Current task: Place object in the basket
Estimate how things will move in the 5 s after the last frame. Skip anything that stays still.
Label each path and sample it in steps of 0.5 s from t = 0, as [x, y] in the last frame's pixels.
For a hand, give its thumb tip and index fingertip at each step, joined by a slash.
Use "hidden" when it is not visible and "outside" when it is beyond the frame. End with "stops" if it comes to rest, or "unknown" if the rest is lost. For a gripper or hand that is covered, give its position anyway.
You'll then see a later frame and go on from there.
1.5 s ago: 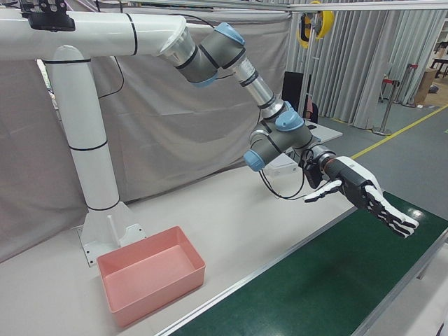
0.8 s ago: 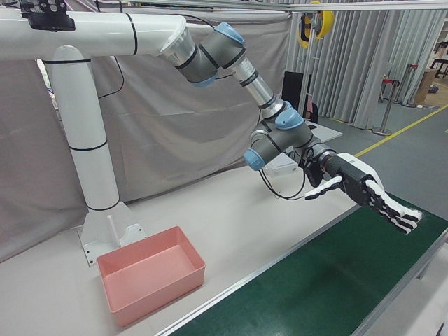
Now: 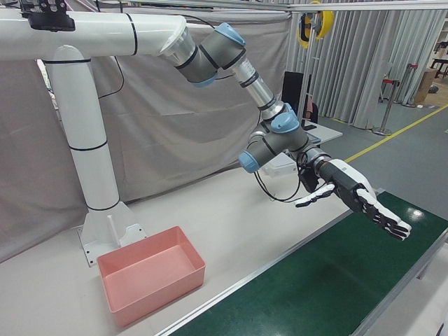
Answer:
white five-fingered robot hand: [295, 206]/[403, 239] [296, 209]/[402, 242] [297, 212]/[400, 245] [296, 217]/[396, 250] [287, 227]/[384, 263] [282, 234]/[375, 271] [282, 234]/[377, 268] [283, 234]/[379, 265] [284, 234]/[382, 263] [265, 243]/[351, 271] [240, 256]/[309, 283]

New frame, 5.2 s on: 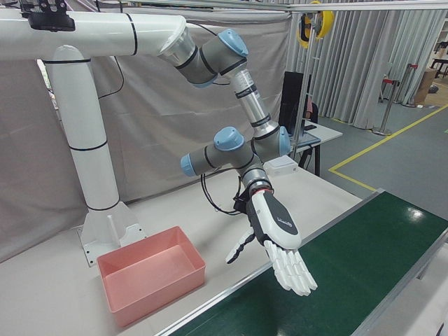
white five-fingered robot hand: [227, 262]/[288, 289] [229, 274]/[293, 307] [231, 286]/[298, 326] [234, 284]/[308, 323] [236, 288]/[307, 324] [239, 291]/[306, 324] [235, 296]/[293, 326] [224, 302]/[269, 331] [214, 308]/[246, 335] [212, 320]/[245, 335] [213, 327]/[246, 335]

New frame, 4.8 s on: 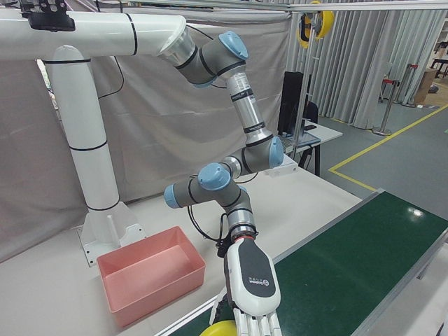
bunch of yellow bananas: [223, 332] [226, 331] [229, 330] [221, 311] [213, 293] [188, 279] [158, 266] [127, 254] [126, 252] [129, 259] [130, 268]
white five-fingered robot hand: [211, 326]/[244, 335] [215, 327]/[247, 335] [218, 328]/[249, 335] [211, 296]/[239, 319] [205, 265]/[228, 302] [184, 250]/[198, 289] [158, 239]/[161, 276] [132, 228]/[124, 264] [131, 228]/[121, 262] [132, 219]/[125, 261] [132, 208]/[129, 258]

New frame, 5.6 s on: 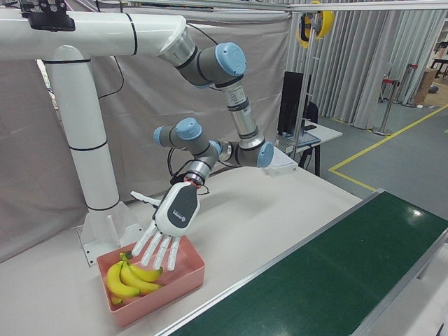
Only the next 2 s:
white five-fingered robot hand: [131, 193]/[134, 255] [146, 174]/[151, 226] [161, 155]/[169, 197] [163, 161]/[170, 199] [160, 171]/[168, 209]

